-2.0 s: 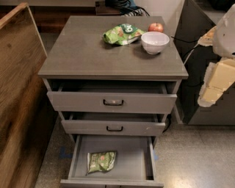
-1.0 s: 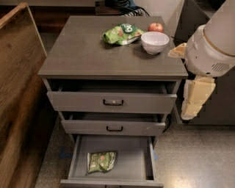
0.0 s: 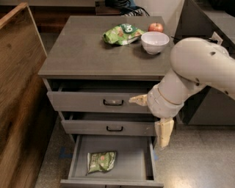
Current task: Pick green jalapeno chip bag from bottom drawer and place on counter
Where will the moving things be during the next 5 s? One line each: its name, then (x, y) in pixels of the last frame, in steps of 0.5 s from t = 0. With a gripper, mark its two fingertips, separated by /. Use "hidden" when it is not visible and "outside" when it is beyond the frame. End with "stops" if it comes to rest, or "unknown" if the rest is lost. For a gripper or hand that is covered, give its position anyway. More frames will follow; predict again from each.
robot gripper: (130, 101)/(163, 148) (127, 101)/(161, 148) (124, 101)/(158, 147) (105, 107)/(136, 147) (84, 117)/(115, 151) (77, 131)/(109, 157) (71, 145)/(102, 164) (72, 147)/(103, 166) (77, 152)/(105, 172) (85, 159)/(113, 180) (95, 159)/(119, 182)

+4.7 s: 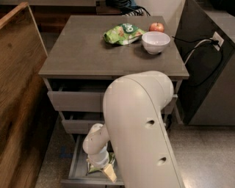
robot gripper: (87, 160)/(115, 181) (99, 159)/(121, 183) (102, 154)/(122, 180) (101, 150)/(122, 176) (100, 151)/(121, 176) (99, 151)/(120, 175) (98, 151)/(118, 173) (96, 151)/(116, 171) (93, 151)/(113, 171) (91, 151)/(111, 171) (91, 152)/(109, 170)

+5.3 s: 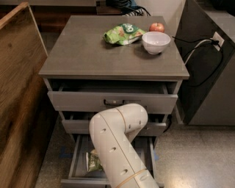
green jalapeno chip bag: (100, 161) (100, 161) (99, 162) (99, 161) (97, 160) (95, 160) (95, 162) (96, 161) (97, 161) (98, 160) (99, 156)
robot gripper: (91, 152)/(109, 170) (92, 152)/(109, 170) (92, 152)/(109, 170) (92, 153)/(107, 168) (93, 155)/(103, 165) (94, 158)/(99, 163) (97, 157)/(100, 163) (98, 156)/(101, 163) (99, 155)/(102, 162) (100, 154)/(104, 160) (102, 150)/(106, 156)

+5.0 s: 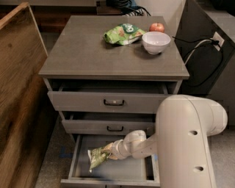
green jalapeno chip bag: (99, 156) (103, 148) (109, 144) (107, 145) (105, 149) (103, 155) (99, 150) (98, 145) (99, 136) (99, 122) (98, 106)
robot gripper: (102, 150)/(106, 156) (106, 141)/(110, 147) (111, 135)/(115, 142) (110, 137)/(114, 143) (107, 141)/(112, 147) (103, 147)/(109, 153) (99, 143)/(105, 148) (98, 138)/(104, 144) (98, 130)/(105, 136) (99, 117)/(105, 122) (97, 101)/(104, 107)

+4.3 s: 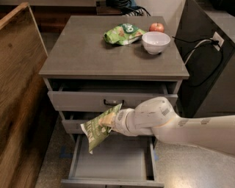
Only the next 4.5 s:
green jalapeno chip bag: (100, 127) (99, 112) (97, 96) (95, 78) (94, 54) (98, 42) (99, 39) (98, 40) (98, 45) (98, 49)
robot gripper: (99, 122)/(105, 127) (98, 106)/(104, 112) (97, 91)/(103, 96) (95, 73)/(102, 79) (93, 48)/(102, 55) (100, 35)/(108, 44) (102, 31)/(109, 40) (101, 32)/(109, 40) (98, 27)/(112, 46) (94, 18)/(118, 53)

